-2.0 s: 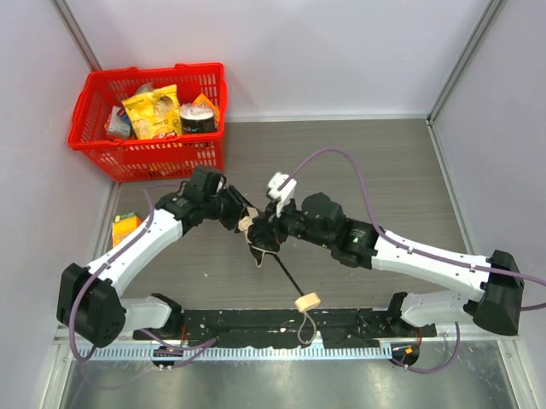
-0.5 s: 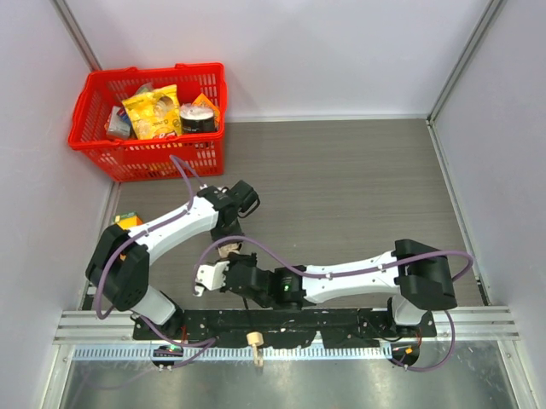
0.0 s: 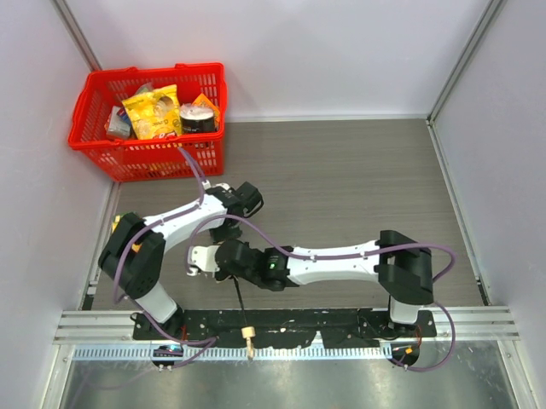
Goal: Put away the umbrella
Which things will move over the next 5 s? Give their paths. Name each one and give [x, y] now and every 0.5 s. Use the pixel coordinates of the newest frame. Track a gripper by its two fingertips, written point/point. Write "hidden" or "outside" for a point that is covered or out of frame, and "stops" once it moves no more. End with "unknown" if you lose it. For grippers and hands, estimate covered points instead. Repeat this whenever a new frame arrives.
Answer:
beige and black folding umbrella: [234, 275] [230, 274] [228, 273] [224, 273] [223, 273] [231, 270] [237, 250] [244, 227] [251, 211] [260, 204] [264, 202]
robot's left gripper: [218, 241]/[227, 238] [216, 243]/[225, 241] [214, 241]/[223, 241] [211, 238]/[220, 237] [209, 237]/[218, 236] [218, 230]/[226, 229] [237, 227]/[246, 225] [249, 192]/[257, 189] [263, 165]/[271, 169] [282, 158]/[286, 164] [290, 170]/[290, 177]
robot's right gripper: [225, 252]/[225, 251] [222, 255]/[222, 255] [221, 256]/[221, 255] [217, 258]/[217, 255] [215, 258]/[215, 257] [203, 281]/[202, 277] [232, 280]/[234, 267] [282, 228]/[294, 218] [320, 200]/[335, 198] [283, 206]/[295, 196] [262, 201]/[266, 190]

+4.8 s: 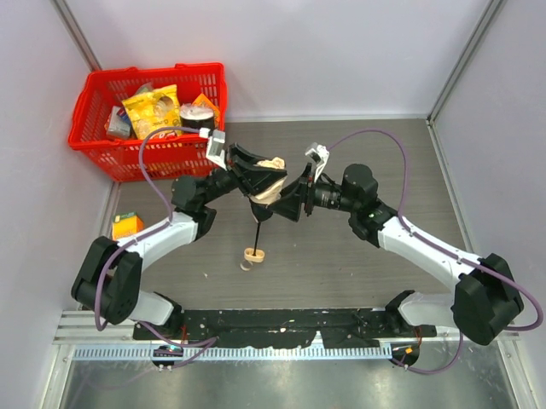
beige and black folding umbrella: [264, 201] [263, 204] [274, 201] [272, 174] [267, 206] [293, 170] [350, 155] [364, 176] [323, 172] stops
robot's left gripper: [285, 165]/[286, 172] [285, 165]/[285, 173] [225, 137]/[232, 159] [204, 157]/[223, 168] [206, 175]/[224, 187] [212, 177]/[231, 184] [224, 188]/[242, 193] [226, 190]/[244, 198] [231, 191]/[248, 199] [236, 192]/[252, 200] [241, 193]/[256, 199]
robot's right gripper: [268, 206]/[275, 195] [257, 198]/[258, 192] [270, 194]/[276, 188] [268, 167]/[276, 160] [266, 215]/[273, 209] [283, 156]/[292, 155] [377, 175]/[384, 173] [365, 174]/[373, 172] [315, 170]/[320, 172] [316, 164]/[327, 170] [329, 169]/[346, 173]

